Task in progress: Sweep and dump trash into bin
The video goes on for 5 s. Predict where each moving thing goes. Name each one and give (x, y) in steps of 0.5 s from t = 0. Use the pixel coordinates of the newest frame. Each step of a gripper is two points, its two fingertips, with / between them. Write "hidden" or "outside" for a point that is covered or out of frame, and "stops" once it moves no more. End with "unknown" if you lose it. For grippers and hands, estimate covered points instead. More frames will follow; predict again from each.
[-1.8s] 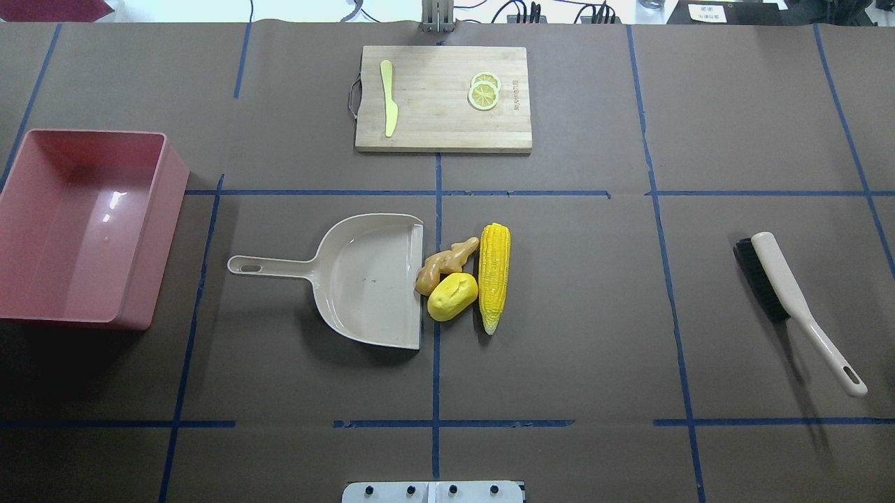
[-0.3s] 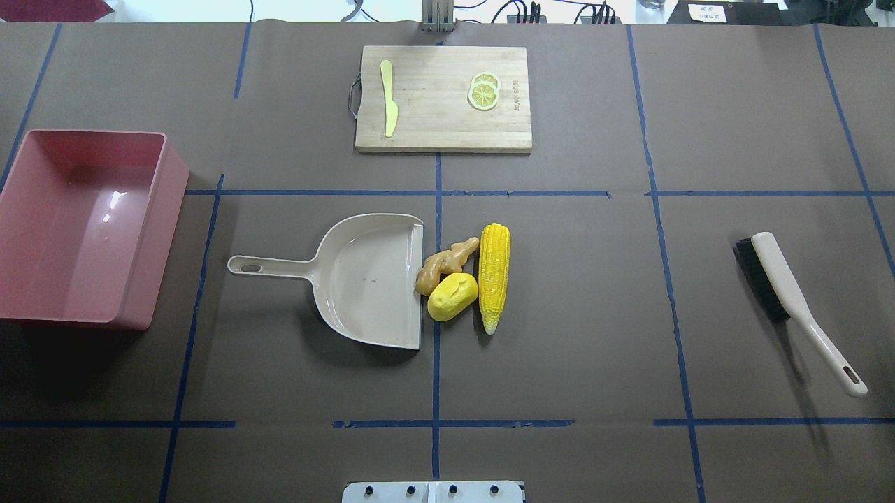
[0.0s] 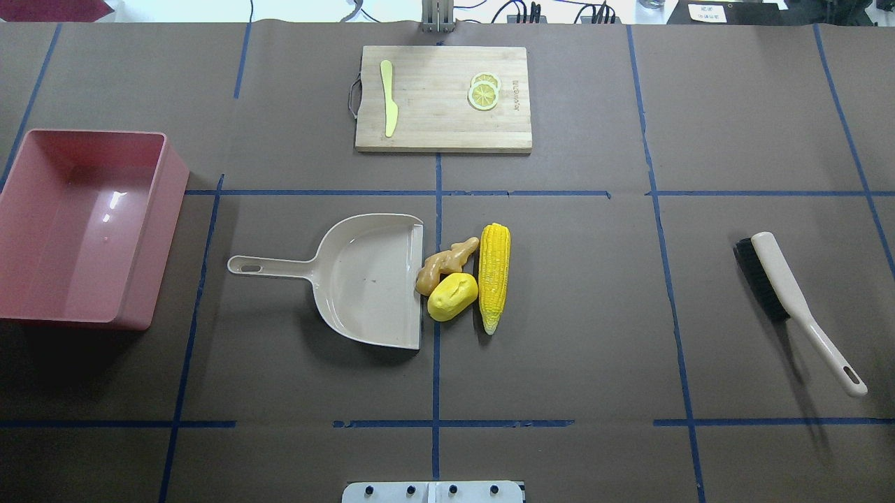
beige hand brush with black bristles: (792, 302) (792, 302) (792, 302) (792, 302) (792, 302) (792, 302) (792, 302) (792, 301) (782, 297) (754, 286) (708, 275)
robot's left gripper: outside (9, 170)/(43, 199) (160, 187)/(182, 228) (249, 223)/(266, 269) (266, 229)/(282, 278) (267, 229)/(283, 278) (270, 228)/(285, 277) (270, 227)/(286, 276) (270, 226)/(286, 275) (269, 223)/(284, 273) (272, 224)/(271, 277)
robot's right gripper: outside outside outside (857, 280)/outside (815, 308)/(866, 294) (793, 336)/(844, 321) (805, 350)/(855, 336) (805, 351)/(847, 339) (809, 348)/(823, 344) (769, 333)/(782, 329) (721, 326)/(735, 322)

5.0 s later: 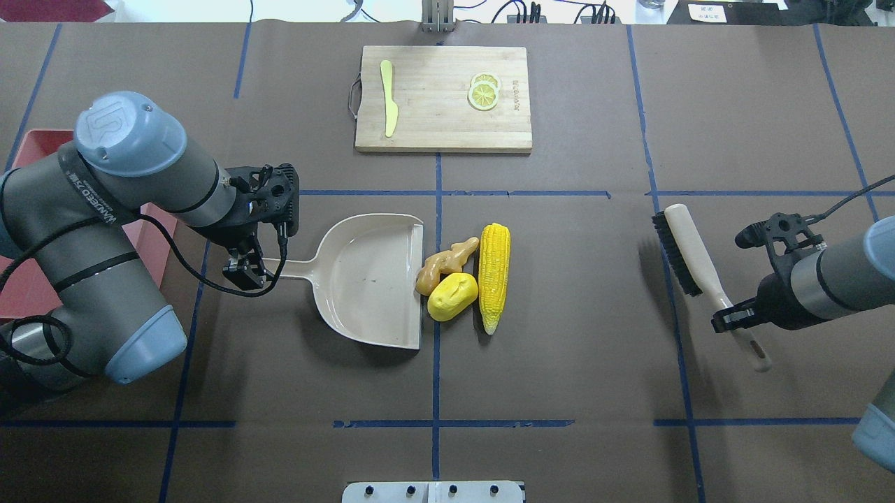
beige dustpan: (350, 278) (350, 278) (350, 278) (350, 277) (351, 270) (351, 266) (350, 266) (355, 265) (360, 264) (363, 260) (365, 259)
beige hand brush with black bristles: (703, 275) (652, 279) (634, 284) (622, 288) (616, 291) (604, 297) (585, 306) (562, 310) (543, 310) (528, 307) (518, 305)
robot's left gripper: (272, 225)/(270, 278) (272, 233)/(268, 284) (281, 250)/(277, 299) (283, 254)/(279, 293) (285, 252)/(283, 270) (284, 251)/(282, 269) (282, 252)/(280, 270) (286, 253)/(284, 271) (291, 251)/(289, 269) stops
robot's right gripper: (715, 326)/(729, 322) (659, 329)/(674, 326) (634, 334)/(649, 332) (625, 338)/(640, 336) (620, 341)/(635, 339) (612, 342)/(627, 339) (584, 355)/(599, 354) (554, 359)/(569, 359) (539, 358)/(554, 359) (521, 352)/(536, 353) (509, 349)/(524, 349)

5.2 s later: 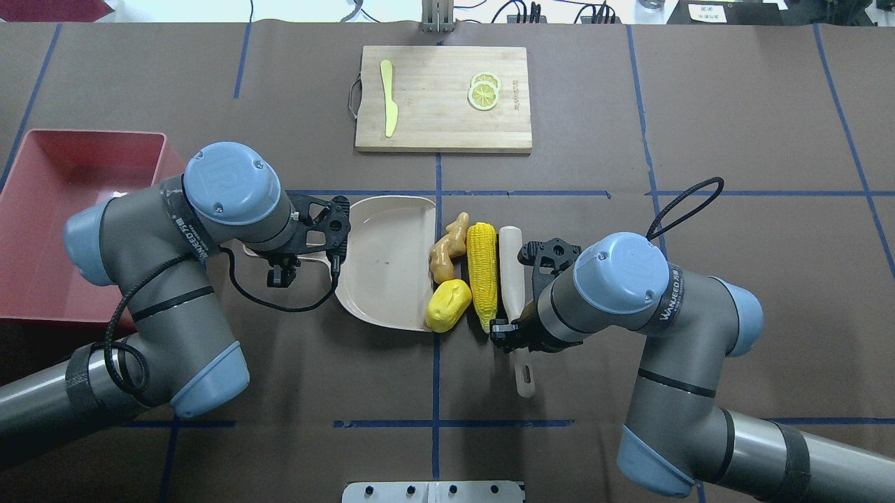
beige dustpan: (366, 260) (384, 272) (403, 278) (411, 277) (417, 272) (422, 270) (400, 231) (311, 188) (175, 154) (51, 160) (8, 166)
beige hand brush with black bristles: (515, 305) (504, 304) (489, 307) (478, 310) (477, 302) (504, 287) (560, 260) (605, 246) (624, 245) stops
yellow corn cob: (482, 275) (473, 276) (458, 278) (446, 277) (445, 270) (453, 270) (434, 229) (349, 182) (217, 144) (89, 155) (30, 167)
tan ginger root: (449, 249) (440, 249) (425, 257) (417, 256) (417, 253) (415, 253) (392, 218) (302, 182) (167, 155) (41, 157) (1, 156)
yellow toy potato: (447, 306) (447, 315) (425, 324) (419, 318) (424, 313) (430, 310) (416, 271) (332, 227) (200, 193) (65, 205) (9, 214)
robot's left gripper: (296, 246)/(295, 264) (314, 258)/(311, 276) (330, 266)/(329, 285) (338, 267)/(337, 286) (344, 267)/(344, 285) (346, 270)/(347, 289) (339, 245)/(343, 264) (246, 213)/(252, 231) (92, 192)/(100, 210) outside outside
robot's right gripper: (506, 348)/(522, 349) (494, 347)/(509, 348) (479, 352)/(495, 353) (466, 355)/(482, 357) (466, 347)/(482, 349) (492, 337)/(509, 339) (550, 309)/(566, 312) (600, 291)/(616, 295) (614, 292)/(630, 295) stops

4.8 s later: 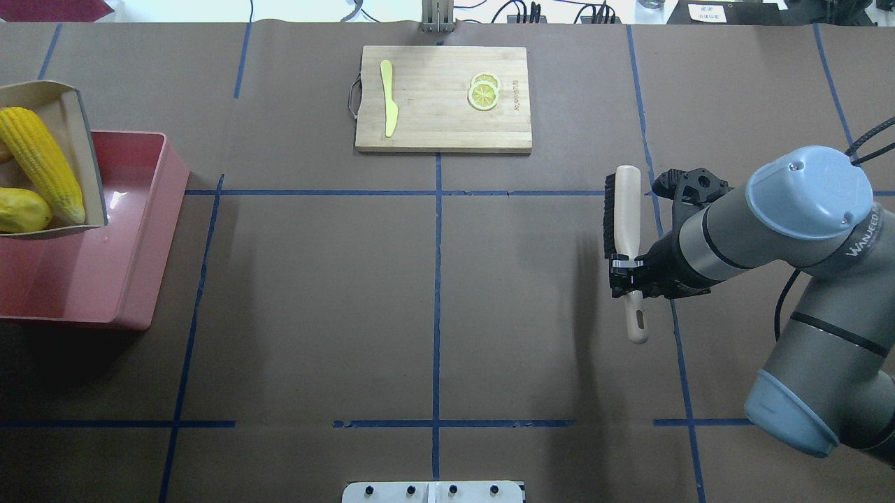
beige dustpan: (11, 163) (4, 168) (4, 175) (7, 182) (39, 159) (176, 195) (298, 249) (335, 289) (342, 290) stops
yellow corn cob: (41, 163) (18, 172) (120, 189) (150, 193) (148, 195) (148, 196) (148, 197) hidden (148, 197) stops
tan ginger root: (1, 156) hidden (70, 231) (96, 218) (71, 226) (69, 218) (73, 211) (67, 219) stops
yellow toy potato: (15, 211) (2, 218) (9, 241) (95, 290) (101, 296) (101, 296) (101, 296) hidden hidden hidden hidden
robot's left gripper: outside outside outside outside outside (110, 151)/(105, 171) (227, 237)/(224, 256) (260, 274)/(258, 293) (269, 275)/(266, 294) (272, 274)/(270, 294) (277, 261)/(273, 305)

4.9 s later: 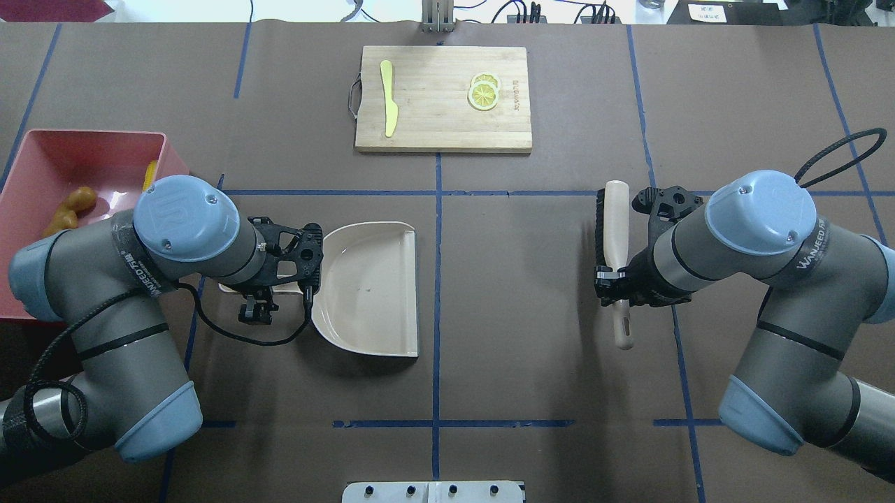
beige hand brush with black bristles: (615, 256) (618, 254) (661, 262) (733, 270) (790, 280) (834, 290) (840, 297) stops
robot's left gripper: (276, 265)/(273, 302) (273, 236)/(273, 291) (209, 180)/(219, 236) (110, 152)/(139, 204) (28, 126)/(66, 180) outside/(11, 175) outside outside outside outside outside
robot's right gripper: (603, 301)/(619, 304) (604, 299)/(620, 302) (650, 311)/(666, 314) (730, 322)/(746, 322) (811, 329)/(827, 329) (840, 338)/(854, 338) (848, 345)/(863, 345) (842, 345)/(871, 345) (850, 333)/outside (888, 311)/outside outside

